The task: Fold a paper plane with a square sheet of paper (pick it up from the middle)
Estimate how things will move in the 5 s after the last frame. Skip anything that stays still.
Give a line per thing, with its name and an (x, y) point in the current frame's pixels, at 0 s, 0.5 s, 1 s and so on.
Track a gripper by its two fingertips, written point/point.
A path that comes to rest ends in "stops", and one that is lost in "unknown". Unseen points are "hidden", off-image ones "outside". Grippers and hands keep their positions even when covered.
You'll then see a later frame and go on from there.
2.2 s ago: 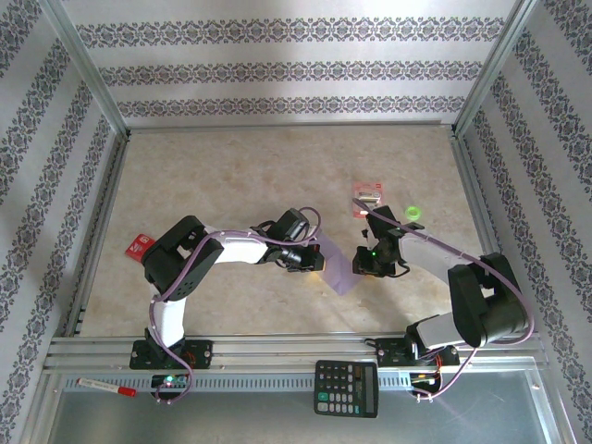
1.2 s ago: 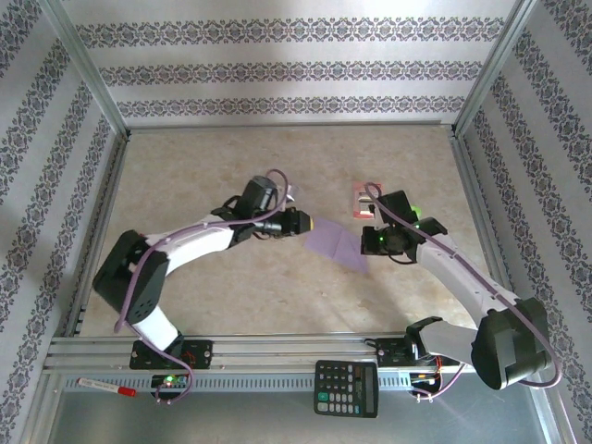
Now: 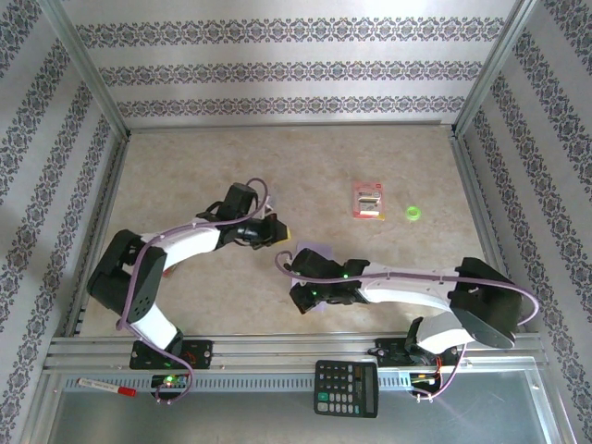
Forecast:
robot's left gripper: (290, 237)/(290, 237) (314, 248)/(314, 248) (308, 258)/(308, 258) (308, 258)/(308, 258) (308, 258)/(308, 258) (308, 258)/(308, 258) (308, 258)/(308, 258) (308, 258)/(308, 258) (308, 258)/(308, 258) (303, 247)/(308, 246) (287, 261)/(288, 260)
robot's right gripper: (295, 297)/(295, 297) (301, 294)/(301, 294) (311, 286)/(311, 286) (315, 278)/(315, 278) (318, 278)/(318, 278) (320, 278)/(320, 278) (319, 279)/(319, 279) stops

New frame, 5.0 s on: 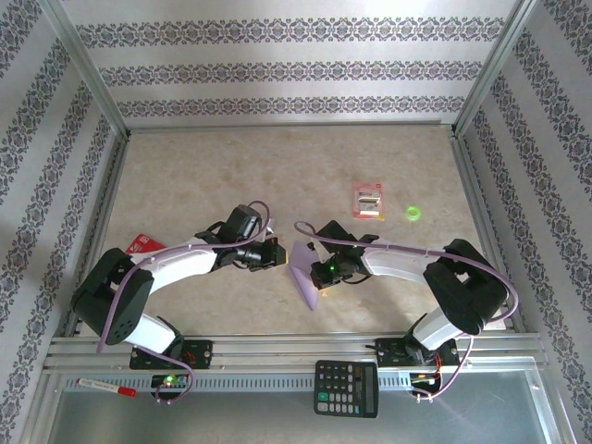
robot's left gripper: (287, 261)/(288, 261) (301, 243)/(301, 243) (295, 248)/(295, 248) (303, 280)/(304, 280) (310, 296)/(310, 296) (310, 299)/(310, 299) (309, 301)/(310, 301) (308, 302)/(308, 302) (309, 306)/(309, 306) (302, 287)/(302, 287) (300, 284)/(300, 284)

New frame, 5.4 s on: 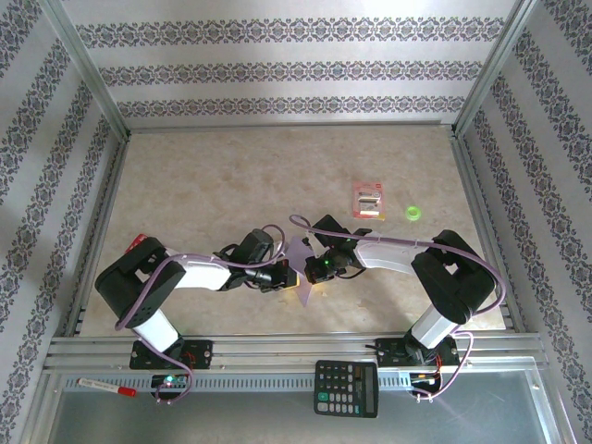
robot's left gripper: (298, 283)/(298, 283) (295, 275)/(295, 275) (293, 269)/(295, 269) (287, 267)/(288, 267) (292, 270)/(292, 269) stops
robot's right gripper: (310, 278)/(310, 278) (309, 278)/(309, 278) (309, 278)/(309, 278) (310, 277)/(310, 277) (310, 277)/(310, 277) (309, 277)/(309, 277) (309, 277)/(309, 277) (318, 271)/(322, 270) (291, 284)/(293, 283) (296, 291)/(297, 291) (301, 300)/(301, 300)

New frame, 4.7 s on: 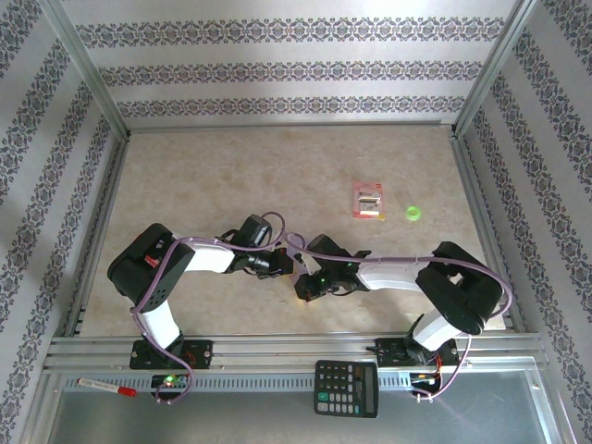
robot's left gripper: (294, 272)/(294, 272) (294, 272)/(294, 272) (294, 272)/(294, 272) (294, 271)/(294, 271) (291, 264)/(291, 264) (270, 248)/(275, 245) (269, 266)/(279, 262) (277, 271)/(286, 267) (278, 274)/(288, 270) (286, 271)/(294, 268) (288, 272)/(295, 269)
robot's right gripper: (298, 294)/(298, 294) (304, 305)/(304, 305) (303, 289)/(303, 289) (301, 291)/(301, 291) (303, 292)/(303, 292) (306, 295)/(306, 295) (315, 273)/(322, 272) (314, 273)/(321, 273) (313, 275)/(316, 274) stops

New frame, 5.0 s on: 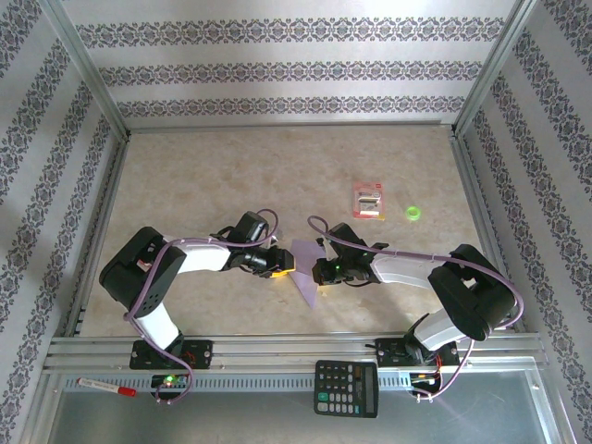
purple sheet of paper: (307, 269) (299, 267) (291, 264) stops
robot's left gripper: (288, 271)/(295, 269) (292, 270)/(295, 268) (287, 266)/(287, 266) (276, 257)/(276, 257) (276, 258)/(277, 258) (278, 262)/(278, 262) (278, 262)/(278, 262) (278, 263)/(278, 263) (278, 264)/(278, 264) (267, 255)/(274, 250) (276, 262)/(279, 260)
robot's right gripper: (315, 277)/(316, 277) (316, 277)/(316, 276) (309, 263)/(315, 261) (285, 282)/(296, 273) (289, 282)/(299, 275) (287, 278)/(296, 273) (290, 281)/(297, 277) (292, 280)/(296, 277) (295, 278)/(295, 278) (300, 277)/(300, 277) (299, 282)/(299, 282)

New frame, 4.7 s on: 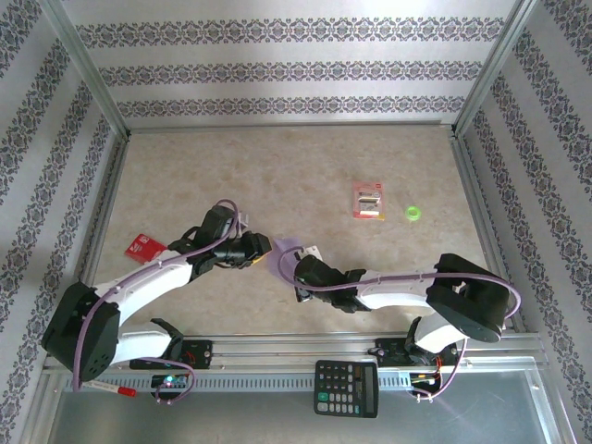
robot's left gripper: (267, 253)/(272, 249) (283, 267)/(286, 265) (289, 263)/(293, 261) (291, 264)/(294, 262) (296, 267)/(298, 266) (301, 264)/(303, 264) (300, 268)/(302, 267) (304, 263)/(307, 261) (301, 264)/(304, 263) (296, 263)/(299, 262) (295, 265)/(297, 264)

